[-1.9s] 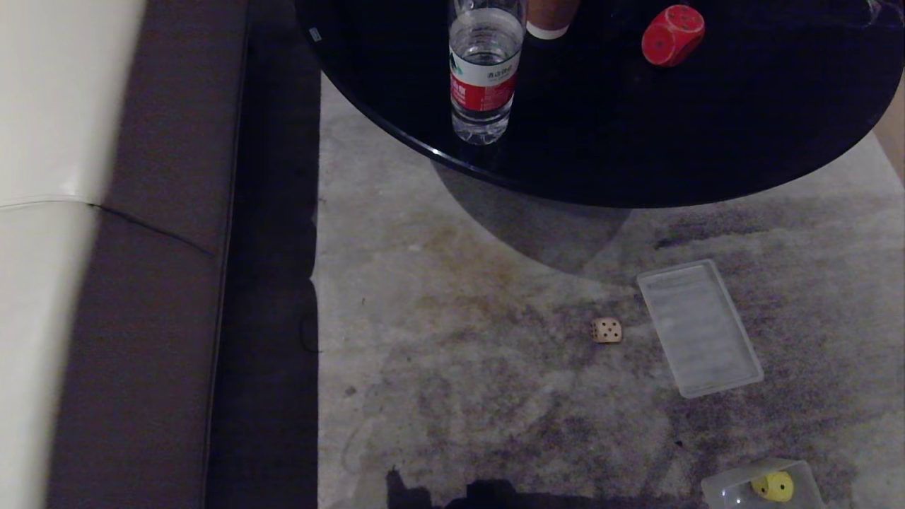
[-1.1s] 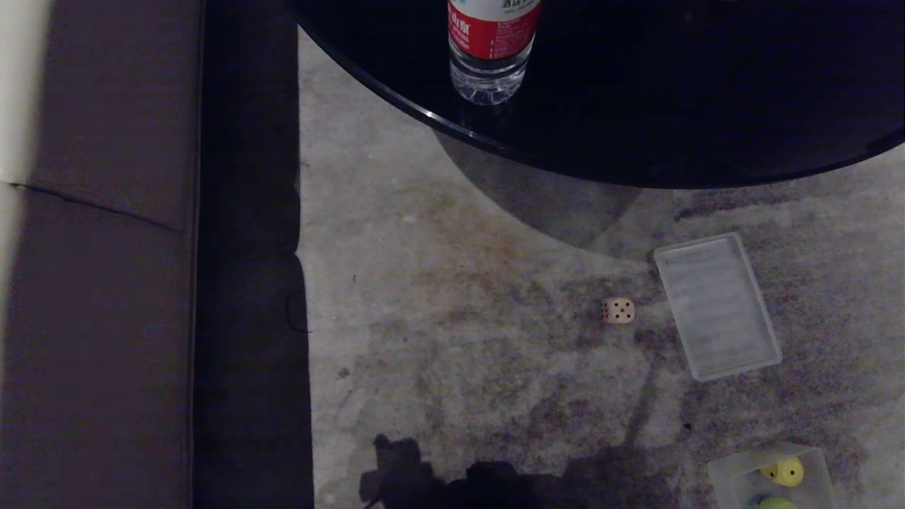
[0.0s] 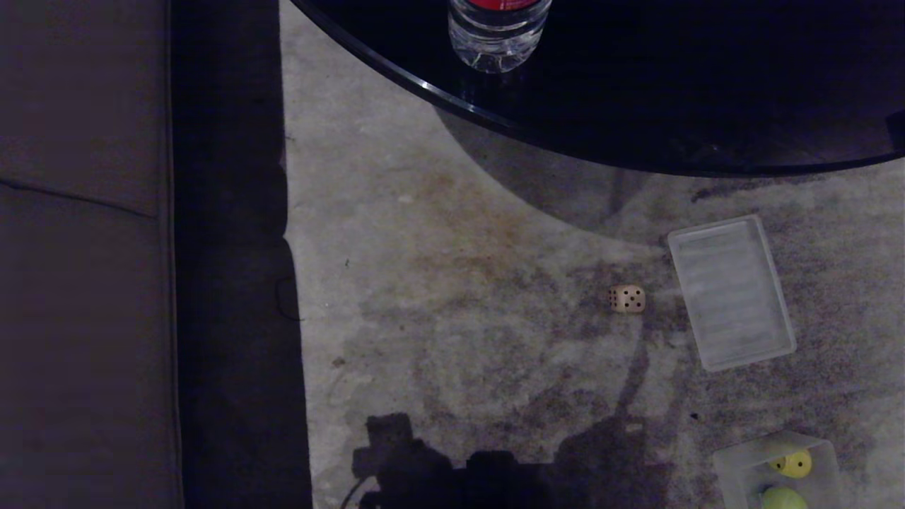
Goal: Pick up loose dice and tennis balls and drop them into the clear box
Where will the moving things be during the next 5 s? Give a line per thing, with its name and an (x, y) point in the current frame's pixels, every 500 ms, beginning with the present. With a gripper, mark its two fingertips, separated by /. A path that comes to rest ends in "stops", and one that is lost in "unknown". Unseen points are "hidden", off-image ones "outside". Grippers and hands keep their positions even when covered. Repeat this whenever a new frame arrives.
wooden die: (628, 298) (628, 298) (628, 298) (628, 298) (628, 298) (628, 298) (628, 298) (629, 299) (646, 304) (672, 318) (738, 367)
robot's right gripper: outside outside (754, 368)/(755, 368) (665, 359)/(681, 359) (635, 359)/(676, 358) (609, 321)/(657, 320) (606, 309)/(656, 307) (607, 301)/(645, 300) (618, 302)/(643, 301) (654, 322)/(683, 320) (721, 369)/(757, 367)

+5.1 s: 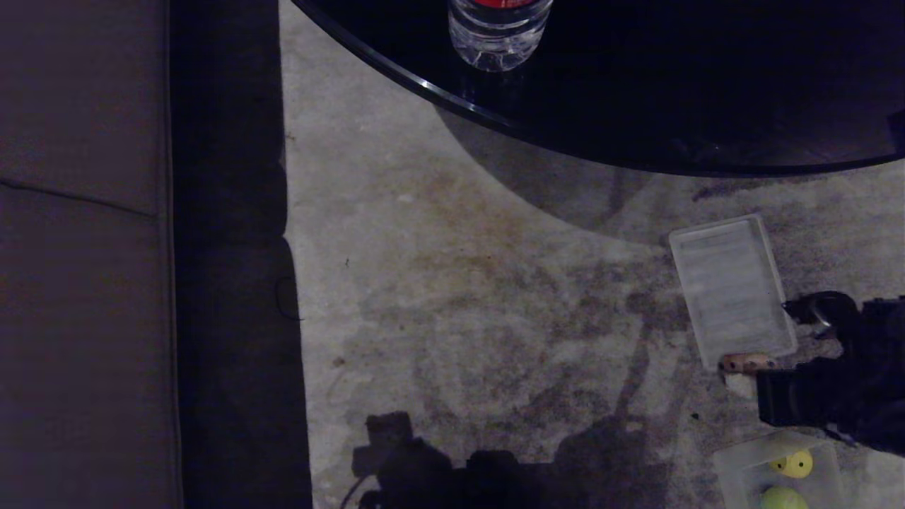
wooden die: (747, 373) (812, 428) hidden hidden hidden hidden hidden hidden hidden hidden hidden
robot's right gripper: (733, 380)/(770, 377) (849, 490)/(896, 486) outside outside stops

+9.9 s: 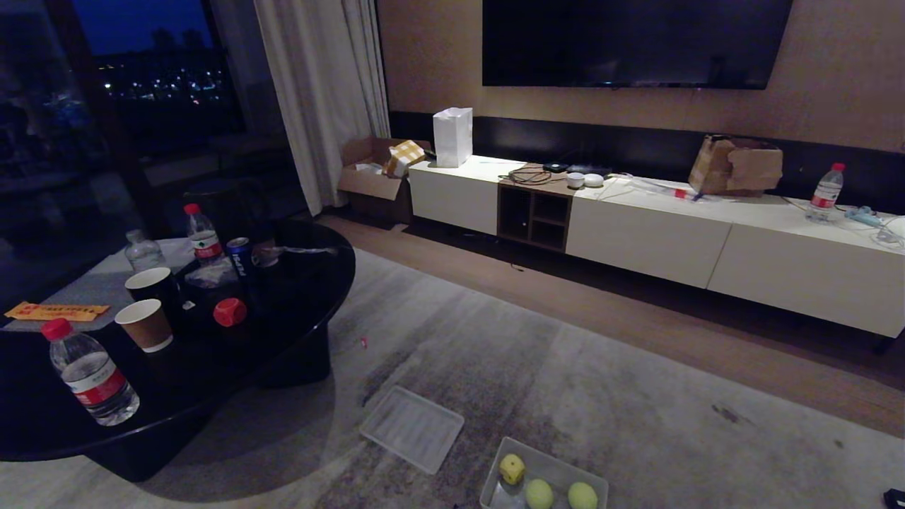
yellow tennis ball: (539, 495) (536, 479) (536, 472) (536, 450) (536, 429) (537, 411) (538, 392) (540, 374) (544, 357) (548, 341) (553, 325)

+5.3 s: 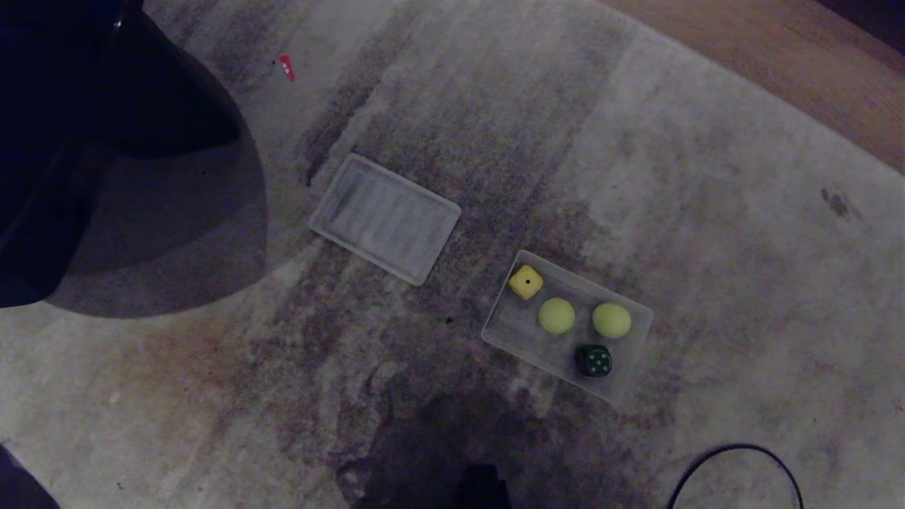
wooden die: hidden hidden hidden hidden (766, 342) (668, 310) (593, 287) stops
yellow tennis ball: (556, 315) (564, 302) (567, 298) (567, 298) (566, 299) (562, 299) (558, 299) stops
robot's right gripper: outside outside outside (893, 465)/outside (704, 305)/(734, 314) (605, 293)/(629, 300) (593, 297)/(629, 306) (643, 314)/(680, 323) (806, 429)/(807, 429) outside outside

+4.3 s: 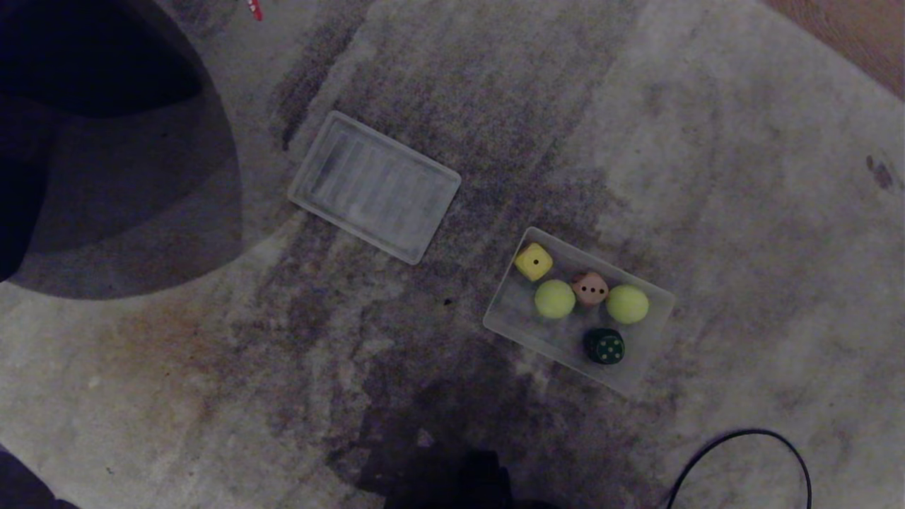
wooden die: (590, 288) (590, 288) (590, 288) (590, 288) (590, 288) (590, 288) (589, 290) (580, 301) (572, 318) (566, 333) (561, 349)
yellow tennis ball: (554, 298) (554, 298) (554, 298) (554, 298) (554, 298) (554, 298) (553, 301) (548, 312) (542, 326) (538, 342) (534, 357)

